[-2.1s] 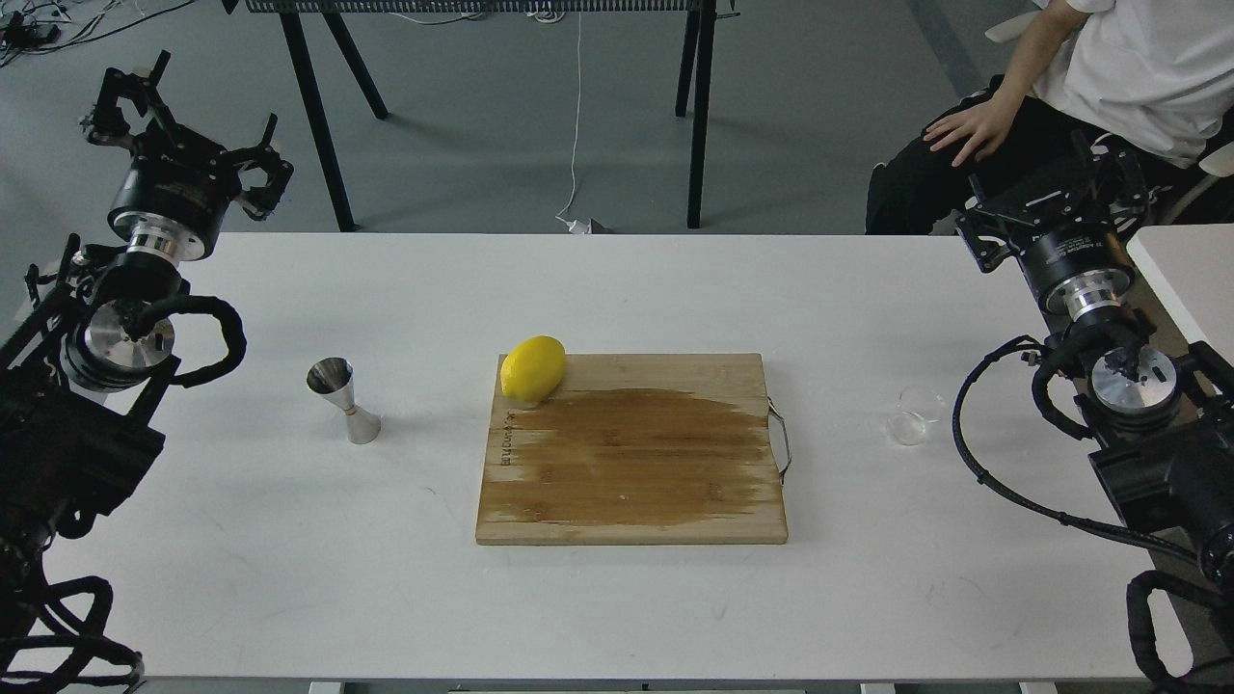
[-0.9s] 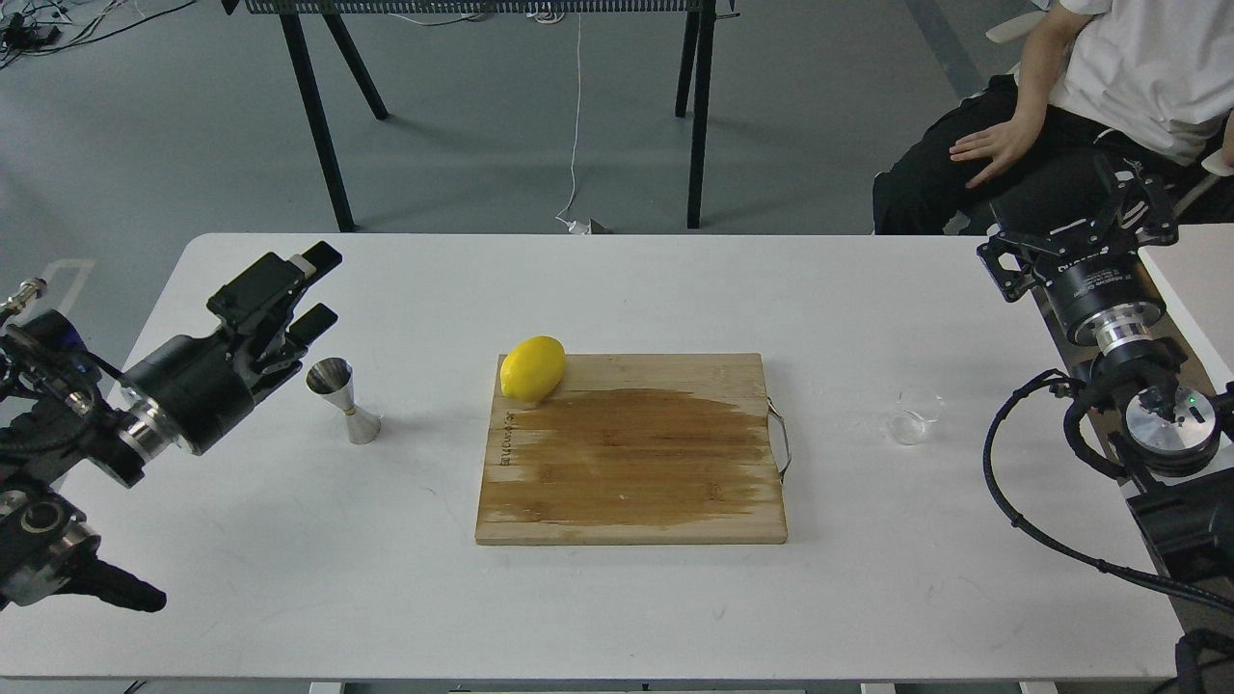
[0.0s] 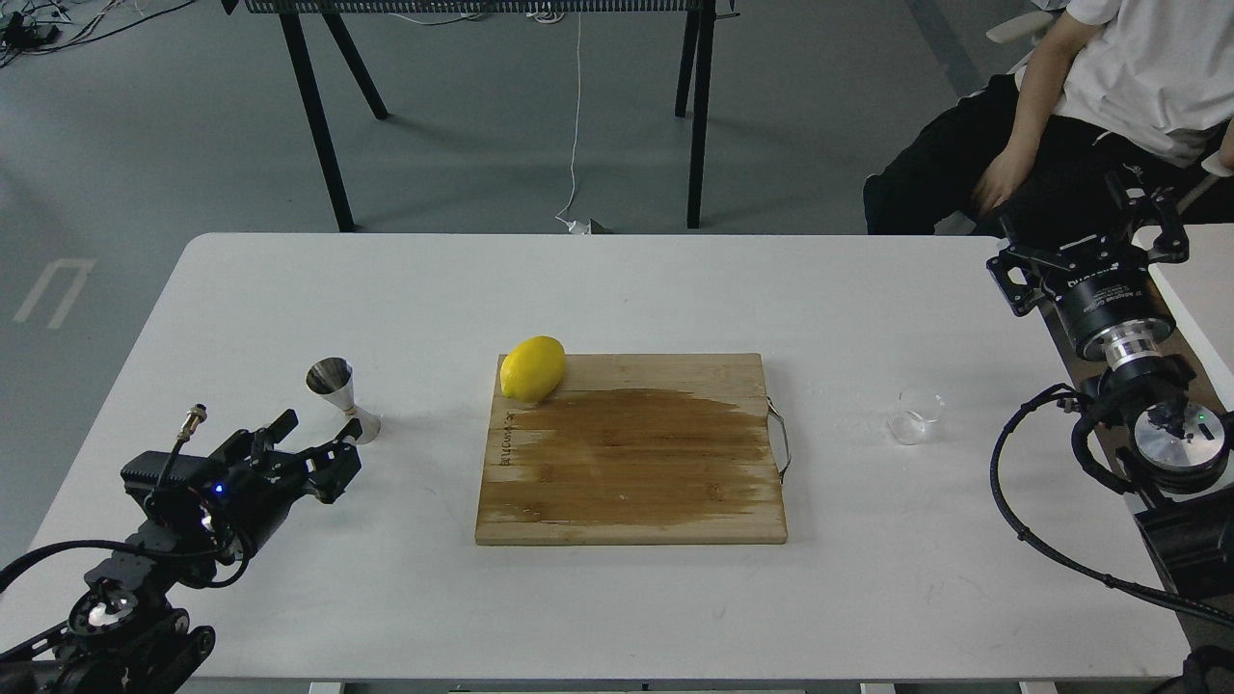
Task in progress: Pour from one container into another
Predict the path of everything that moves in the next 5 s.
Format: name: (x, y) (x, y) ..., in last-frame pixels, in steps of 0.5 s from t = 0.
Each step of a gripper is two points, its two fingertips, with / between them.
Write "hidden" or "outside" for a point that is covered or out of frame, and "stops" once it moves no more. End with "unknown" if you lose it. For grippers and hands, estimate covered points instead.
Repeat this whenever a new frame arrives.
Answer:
steel jigger: (343, 399) (343, 399) (345, 393) (434, 380) (562, 382) (639, 389) (643, 383) (648, 389) (654, 397) stops
robot's left gripper: (357, 421)/(307, 412) (368, 402)/(335, 397) (363, 395)/(358, 394) (428, 290)/(423, 289) (612, 310)/(607, 307) (653, 396)/(648, 393) (663, 390)/(652, 385) (669, 393)/(640, 380) (694, 408)/(646, 384) (663, 436)/(603, 403) (592, 445)/(532, 414)
robot's right gripper: (1110, 176)/(1011, 214) (1114, 173)/(1014, 211) (1117, 173)/(1017, 210) (1148, 184)/(1046, 221) (1194, 209)/(1088, 245) outside/(1126, 246) outside/(1125, 250) outside/(1128, 251) outside/(1128, 256) outside/(1156, 284) outside/(1167, 409)

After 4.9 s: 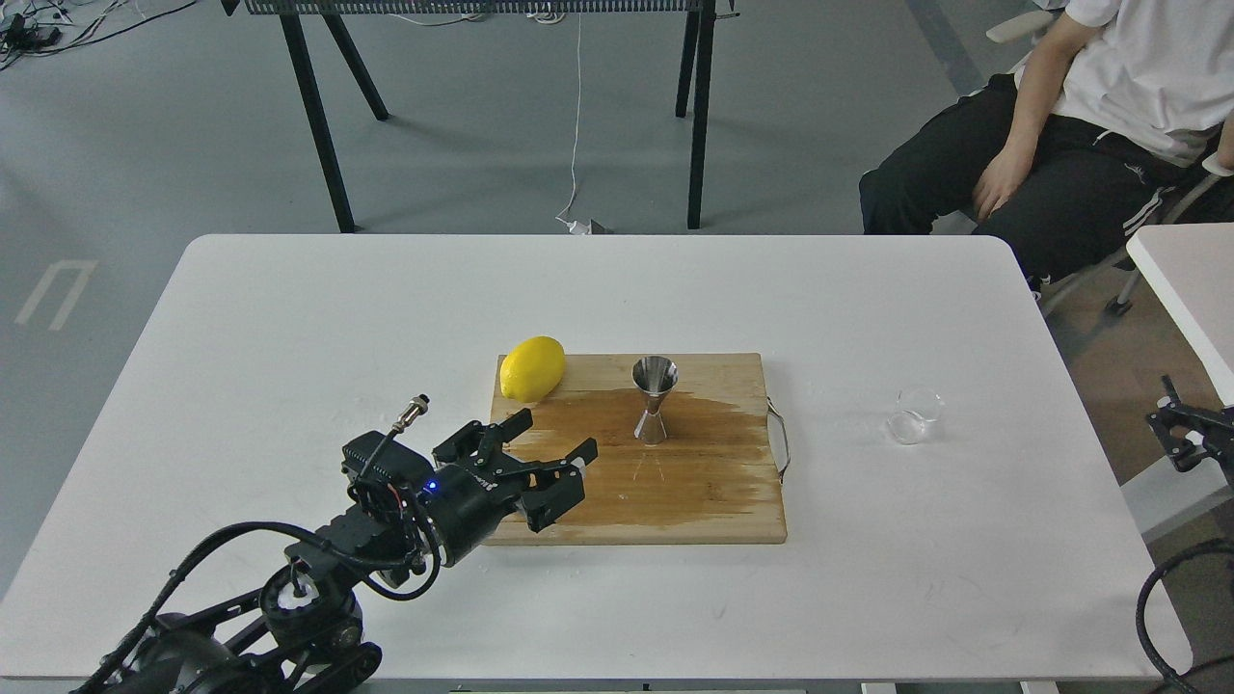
small clear glass cup: (916, 416) (916, 416) (916, 416) (916, 416) (915, 416) (914, 415) (912, 409) (892, 380) (840, 336) (758, 332) (689, 330)
robot's left gripper: (594, 448)/(534, 418) (455, 258)/(458, 303) (190, 184)/(289, 226) (175, 187)/(277, 225) (165, 176)/(269, 216) (153, 170)/(257, 211) (145, 174)/(249, 215) (135, 175)/(239, 216) (124, 173)/(230, 214) (98, 164)/(207, 207) (97, 165)/(205, 208)
robot's right gripper: outside/(1174, 381) (1193, 436)/(1095, 458) (1083, 393)/(992, 421) (1012, 393)/(928, 415) (974, 419)/(898, 427) (943, 416)/(877, 418) (925, 407)/(880, 409) (897, 382)/(875, 384) (838, 272)/(816, 285) (713, 272)/(700, 294) (687, 301)/(682, 323)

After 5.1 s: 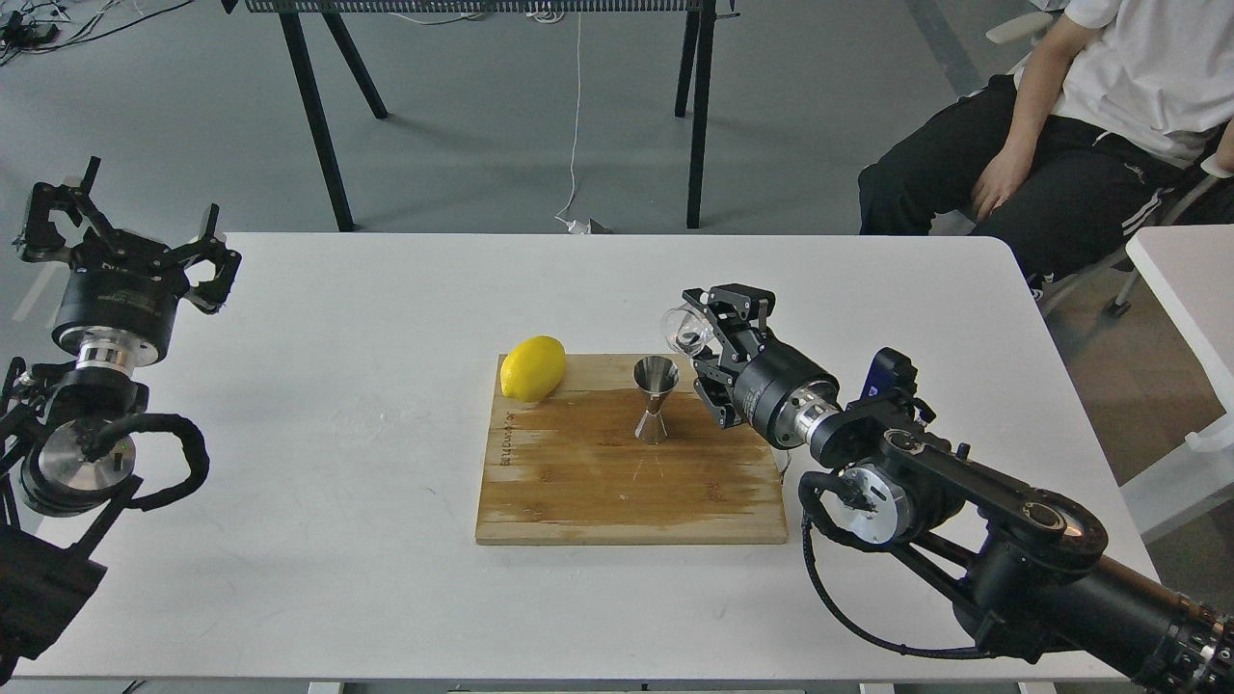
small clear glass cup: (688, 330) (679, 331) (670, 333) (661, 328) (656, 326) (658, 325) (659, 327) (738, 312) (840, 299) (878, 356) (889, 396)
robot's left gripper: (97, 165)/(205, 208) (91, 163)/(200, 206) (85, 161)/(195, 204) stops
robot's right gripper: (686, 300)/(682, 323) (677, 294)/(675, 315) (663, 301)/(664, 321) (660, 289)/(662, 309) (645, 306)/(651, 324) (643, 296)/(649, 312) (643, 317)/(653, 328) (678, 285)/(681, 304) (844, 273)/(822, 294) (930, 353)/(903, 358) (909, 403)/(877, 405)

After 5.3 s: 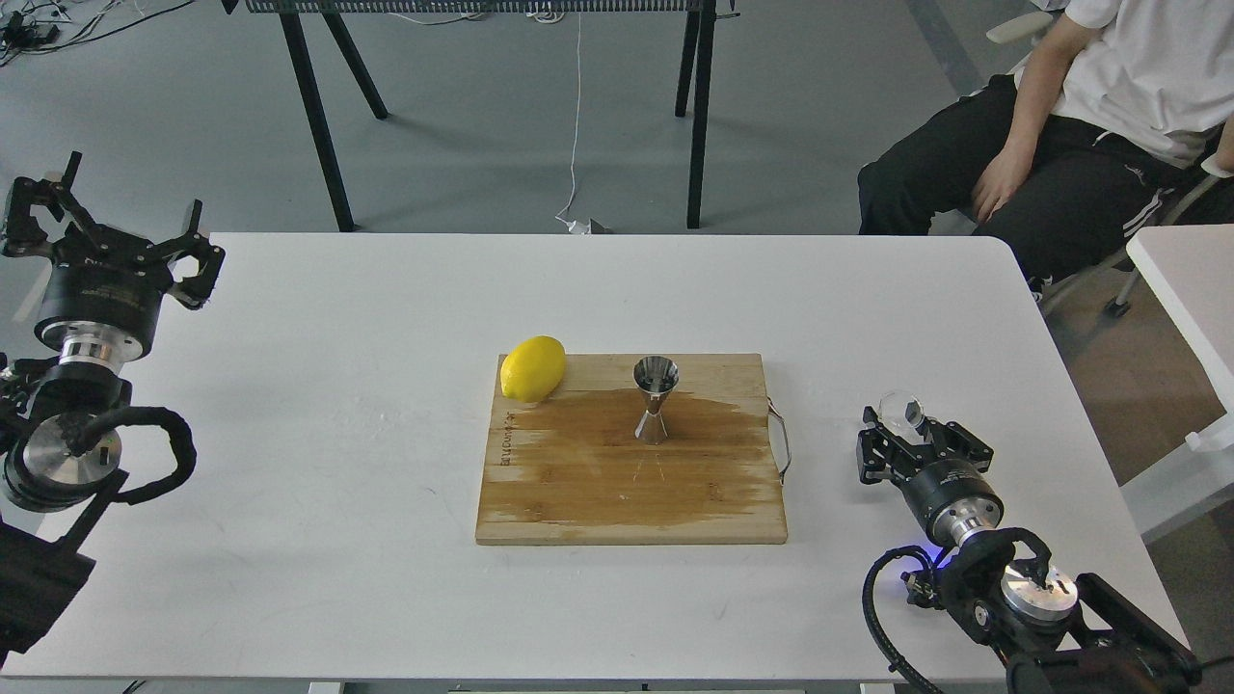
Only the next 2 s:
robot's right gripper: (913, 407)/(872, 409) (910, 400)/(881, 402) (933, 403)/(870, 407) (972, 309)/(893, 323) (1008, 92)/(910, 135)

